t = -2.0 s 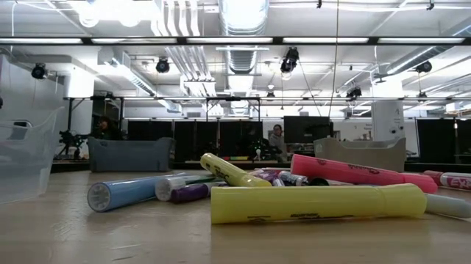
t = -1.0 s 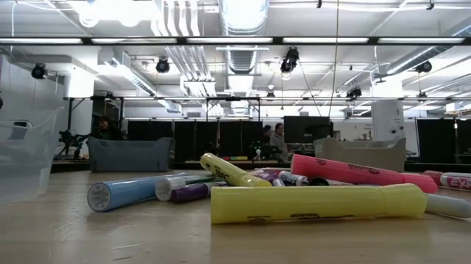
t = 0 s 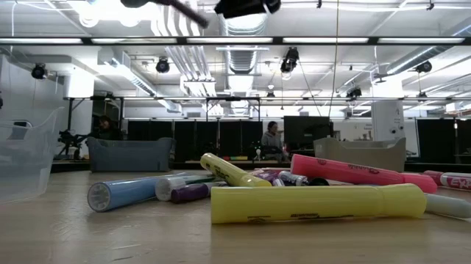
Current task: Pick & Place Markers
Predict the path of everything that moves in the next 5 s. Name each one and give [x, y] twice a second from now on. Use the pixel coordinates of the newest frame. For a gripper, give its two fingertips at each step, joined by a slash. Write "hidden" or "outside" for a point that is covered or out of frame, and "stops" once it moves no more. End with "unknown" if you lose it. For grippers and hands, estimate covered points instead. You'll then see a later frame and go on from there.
purple marker: [188, 12] [158, 67] [155, 98] [153, 120] [153, 135] [156, 140] stops
robot's left gripper: [168, 5]/[168, 1] [147, 54]/[149, 53] [149, 84]/[152, 83] [150, 111]/[153, 111] [151, 124]/[154, 124] [153, 131]/[156, 131] [150, 136]/[153, 136] stops
robot's right gripper: [217, 14]/[225, 19] [227, 43]/[235, 47] [234, 59]/[242, 64] [236, 69]/[244, 73] stops

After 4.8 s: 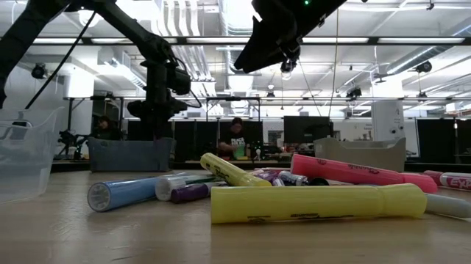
robot's left gripper: [150, 137]/[155, 136] [149, 136]/[155, 135] [146, 135]/[152, 135] [144, 133]/[150, 133] [138, 131]/[144, 130] [125, 120]/[130, 119] [137, 81]/[142, 79] [159, 28]/[162, 21] [171, 14]/[171, 4] outside outside
robot's right gripper: [236, 68]/[244, 72] [236, 68]/[244, 72] [236, 68]/[244, 72] [236, 68]/[244, 72] [236, 68]/[244, 72] [238, 71]/[246, 74] [249, 83]/[255, 84] [255, 87]/[260, 91] [287, 101]/[286, 107] [325, 113]/[330, 120] [379, 114]/[396, 123]

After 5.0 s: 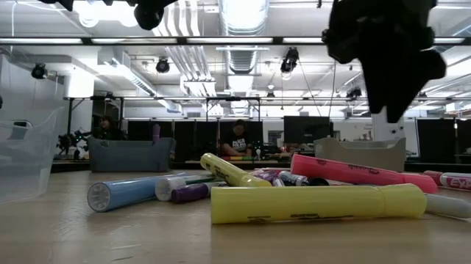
red Expo marker: [462, 181] [462, 181] [462, 181] [462, 181] [461, 181] [460, 182] [458, 182] [434, 167] [367, 100] [319, 32] hidden
robot's left gripper: outside outside outside outside outside outside [201, 0]/outside [202, 3]/outside [202, 3]/outside [215, 10]/outside outside
robot's right gripper: [379, 114]/[396, 123] [419, 117]/[433, 122] [441, 122]/[462, 125] outside outside outside outside outside [365, 111]/[369, 113] [300, 2]/[303, 7] outside

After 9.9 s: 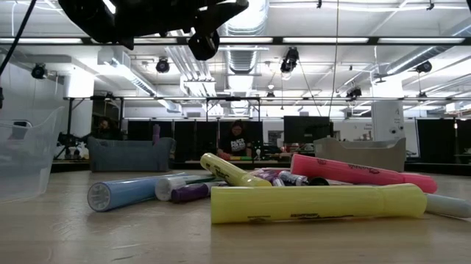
red Expo marker: hidden hidden [242, 0] [242, 0] [242, 0] [248, 2] [269, 15] [280, 40] [300, 64] [321, 86] [342, 99]
robot's left gripper: [243, 0]/outside [244, 1]/outside outside [244, 1]/outside [244, 2]/outside [244, 5]/outside outside outside outside outside outside
robot's right gripper: outside outside outside outside outside outside outside [282, 24]/[285, 27] [301, 58]/[305, 59] [317, 75]/[321, 76] [344, 84]/[349, 84]

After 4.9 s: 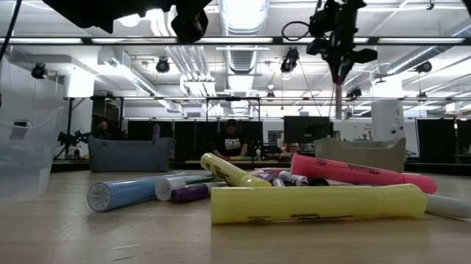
red Expo marker: [339, 98] [356, 107] [369, 116] [366, 126] [364, 132] [363, 137] [364, 138] [364, 141] stops
robot's right gripper: [336, 84]/[340, 84] [364, 88]/[369, 88] [361, 102]/[365, 102] [361, 112]/[365, 112] [358, 123]/[363, 123] [357, 125]/[362, 125] [359, 126]/[364, 126] [360, 131]/[364, 131] stops

